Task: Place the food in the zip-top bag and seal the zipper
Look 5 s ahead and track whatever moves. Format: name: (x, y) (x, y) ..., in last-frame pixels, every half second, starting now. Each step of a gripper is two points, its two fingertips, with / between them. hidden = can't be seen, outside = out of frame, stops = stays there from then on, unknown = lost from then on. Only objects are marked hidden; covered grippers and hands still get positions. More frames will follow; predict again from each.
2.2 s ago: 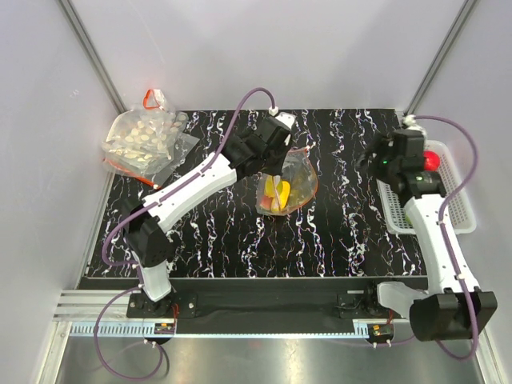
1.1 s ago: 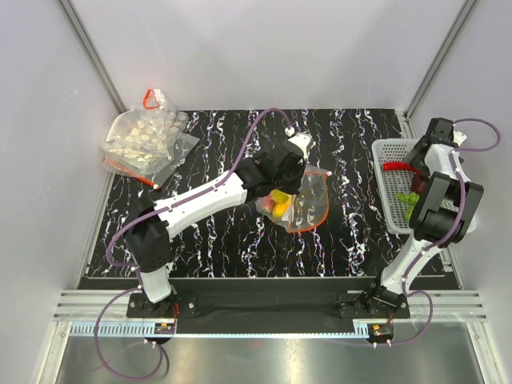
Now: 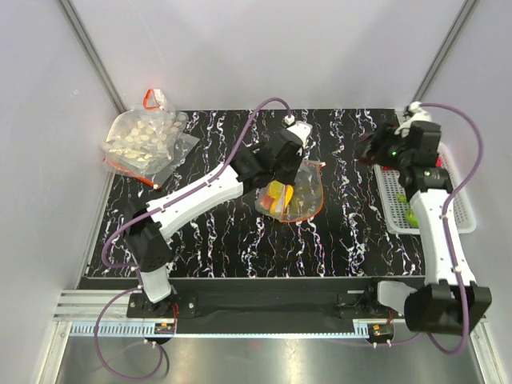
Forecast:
dark red apple: (367, 149) (316, 170) (295, 192) (286, 203) (286, 205) stops
robot's left gripper: (293, 173)/(293, 173) (286, 168)/(286, 168) (284, 170)/(284, 170) (282, 170)/(282, 170) (278, 175)/(278, 175) (279, 173)/(279, 173) (276, 175)/(276, 175) (278, 172)/(278, 172) (279, 173)/(279, 173) stops
robot's right gripper: (360, 146)/(379, 153) (294, 189)/(311, 186) (290, 181)/(314, 181) (302, 176)/(320, 176) (345, 171)/(360, 174) (391, 153)/(406, 167) (409, 147)/(417, 166) (412, 147)/(422, 169) (418, 147)/(430, 167) (418, 157)/(431, 176) (418, 161)/(428, 176)

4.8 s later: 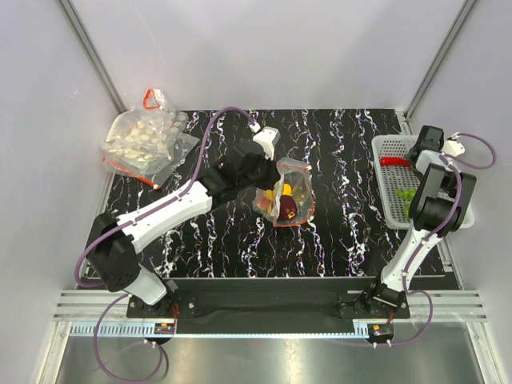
clear zip-top bag with orange zipper: (284, 193) (284, 193) (284, 193) (285, 195) (285, 195) (284, 195) (282, 194) (282, 186) (282, 188) (278, 189) (274, 189)
red chili pepper: (401, 162) (402, 164) (402, 163) (401, 162) (401, 159) (365, 162) (323, 168) (305, 202) (292, 204) (278, 198) (269, 192)
yellow oblong fruit: (282, 198) (282, 198) (282, 198) (282, 199) (282, 199) (282, 200) (282, 200) (282, 197) (282, 198) (273, 198) (268, 199)
yellow-green fruit: (272, 192) (272, 192) (272, 192) (273, 193) (273, 194) (274, 191) (276, 188) (274, 186) (272, 188) (264, 190) (260, 192)
watermelon slice: (270, 202) (270, 202) (270, 202) (270, 203) (270, 203) (270, 202) (269, 200) (269, 198) (269, 199) (263, 202) (260, 202)
robot's left gripper: (279, 176)/(279, 176) (279, 176)/(279, 176) (280, 177)/(280, 177) (279, 179)/(279, 179) (280, 179)/(280, 179) (283, 180)/(283, 180) (280, 174)/(280, 174) (273, 166)/(273, 166) stops
robot's right gripper: (416, 164)/(426, 178) (415, 149)/(426, 167) (398, 150)/(404, 167) (389, 157)/(397, 170) (392, 164)/(395, 168) (374, 150)/(377, 153) (319, 179)/(322, 179) (302, 216)/(304, 215) (289, 209)/(292, 210) (278, 178)/(291, 186) (298, 179)/(308, 181)

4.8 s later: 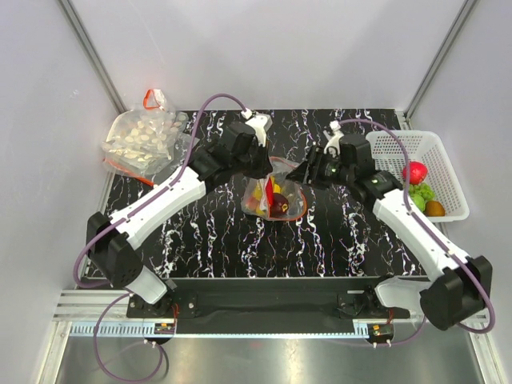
clear zip-top bag with orange zipper: (274, 190) (273, 189) (280, 187) (289, 191) (292, 194) (291, 193) (288, 191) (286, 191) (286, 187) (285, 168) (289, 166)
dark red apple: (278, 204) (276, 204) (283, 204) (292, 211) (297, 216) (295, 216) (290, 214) (288, 214) (283, 209) (278, 186) (280, 182)
red chili pepper: (269, 193) (268, 192) (275, 197) (281, 200) (282, 200) (280, 198) (277, 196) (276, 196) (274, 191) (282, 170) (287, 167)
yellow oblong fruit: (268, 199) (268, 199) (281, 197) (301, 201) (309, 204) (306, 202) (303, 199) (302, 198) (302, 197) (301, 182) (305, 180)
yellow-green fruit: (260, 192) (259, 191) (273, 191) (290, 196) (295, 199) (292, 199) (288, 199) (287, 199) (287, 195) (290, 176) (293, 175)
watermelon slice: (260, 202) (260, 202) hidden (302, 222) (303, 222) (300, 221) (296, 219) (295, 219) (293, 217) (288, 196) (292, 194)
robot's left gripper: (272, 169)/(272, 169) (270, 167)/(270, 167) (271, 170)/(271, 170) (281, 183)/(281, 183) (275, 186)/(279, 187) (273, 184)/(273, 184) (268, 176)/(268, 176) (268, 176)/(268, 176) (266, 168)/(266, 168) (277, 143)/(277, 143) (286, 142)/(286, 142)
robot's right gripper: (288, 177)/(296, 180) (297, 196)/(310, 197) (302, 201)/(302, 201) (300, 181)/(300, 181) (295, 183)/(295, 183) (295, 181)/(298, 181) (309, 175)/(330, 178) (327, 175)/(352, 179) (304, 169)/(322, 168) (296, 152)/(312, 149) (316, 141)/(330, 137)

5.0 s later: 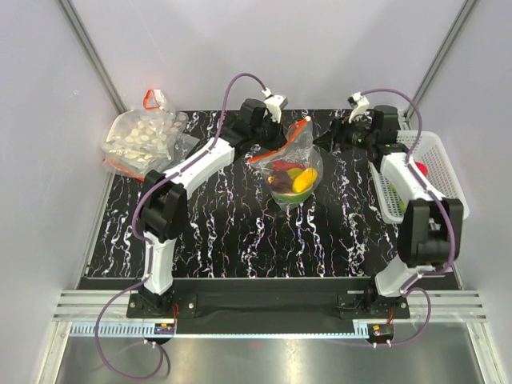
clear zip-top bag with orange zipper: (290, 166) (290, 166) (290, 166) (290, 166) (291, 169) (291, 175) (294, 180) (298, 185) (298, 190) (296, 193) (287, 195)
dark red apple: (280, 182) (280, 182) (280, 182) (282, 182) (283, 187) (281, 190) (282, 193) (286, 197) (286, 202) (286, 207) (277, 209)
red chili pepper: (287, 166) (287, 166) (287, 166) (288, 166) (289, 170) (290, 172) (295, 175) (301, 180) (301, 185) (296, 188) (284, 189)
yellow oblong fruit: (305, 180) (305, 180) (305, 180) (305, 179) (307, 182) (309, 186) (313, 192) (318, 200) (318, 204) (316, 204) (307, 200)
yellow-green fruit: (294, 174) (294, 174) (294, 174) (294, 174) (295, 177) (299, 180) (305, 183) (311, 188) (312, 193) (308, 193) (297, 190)
watermelon slice: (292, 194) (292, 194) (292, 194) (293, 193) (295, 196) (299, 200) (305, 203) (311, 208) (313, 212) (314, 214) hidden
robot's left gripper: (287, 143)/(287, 143) (287, 145)/(287, 145) (287, 144)/(287, 144) (287, 144)/(287, 144) (277, 137)/(285, 141) (276, 128)/(296, 143) (282, 132)/(300, 152) (291, 131)/(304, 156) (297, 146)/(305, 165) (299, 169)/(299, 169) (294, 165)/(294, 165)
robot's right gripper: (315, 141)/(328, 137) (323, 129)/(326, 126) (313, 130)/(313, 128) (299, 132)/(299, 130) (300, 137)/(300, 137) (306, 139)/(306, 139) (306, 154)/(306, 154) (312, 159)/(312, 159) (311, 163)/(311, 163) (309, 165)/(317, 162) (307, 171)/(319, 163)

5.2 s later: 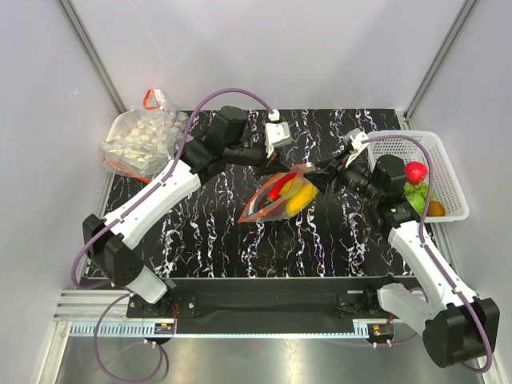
clear zip-top bag with orange zipper: (282, 195) (277, 208) (276, 210) (274, 212) (275, 215) (276, 214) (276, 212) (286, 205) (292, 203) (311, 174) (325, 170)
dark red apple: (271, 208) (266, 225) (262, 220) (260, 225) (262, 228) (262, 225) (262, 223) (274, 216) (277, 214) (290, 189) (303, 187)
red chili pepper: (279, 187) (274, 203) (280, 210) (277, 214) (278, 216) (279, 213) (279, 212) (291, 207) (299, 206) (311, 178) (325, 172)
yellow oblong fruit: (301, 199) (298, 222) (297, 224) (296, 224) (297, 228) (298, 225) (298, 225) (307, 222) (310, 225) (327, 193) (337, 192)
yellow-green fruit: (292, 188) (289, 209) (293, 210) (291, 212) (292, 214) (293, 212) (293, 212) (303, 208) (309, 212) (322, 181) (332, 180)
robot's left gripper: (291, 169)/(291, 169) (284, 177)/(284, 177) (285, 167)/(287, 187) (289, 163)/(291, 180) (298, 168)/(300, 182) (298, 167)/(300, 182) (298, 176)/(298, 178) (297, 175)/(298, 175) (291, 173)/(292, 173) (279, 169)/(279, 170) (273, 165)/(273, 165)
robot's right gripper: (305, 173)/(315, 163) (299, 186)/(304, 174) (295, 187)/(295, 187) (289, 187)/(289, 187) (289, 189)/(289, 189) (290, 187)/(290, 187) (290, 186)/(290, 186) (297, 181)/(297, 181) (307, 173)/(307, 173) (339, 139)/(339, 139) (364, 137)/(364, 137)

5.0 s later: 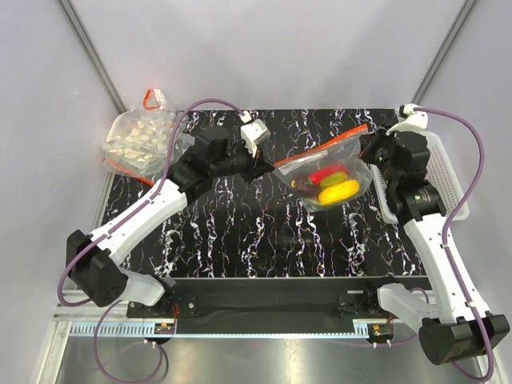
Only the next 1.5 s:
clear zip-top bag with orange zipper: (326, 170) (310, 173) (299, 170) (298, 170)
dark red apple: (304, 186) (291, 191) (286, 183) (286, 183)
red chili pepper: (326, 172) (309, 178) (297, 172) (297, 172)
yellow oblong fruit: (338, 192) (323, 192) (317, 183) (317, 183)
yellow-green fruit: (334, 179) (314, 186) (307, 180) (307, 180)
watermelon slice: (330, 198) (310, 205) (306, 198) (306, 198)
robot's left gripper: (273, 166)/(273, 166) (263, 159)/(278, 170) (229, 165)/(253, 174) (205, 198)/(228, 202)
robot's right gripper: (364, 136)/(364, 136) (357, 154)/(382, 166) (372, 153)/(397, 168) (374, 179)/(398, 193)

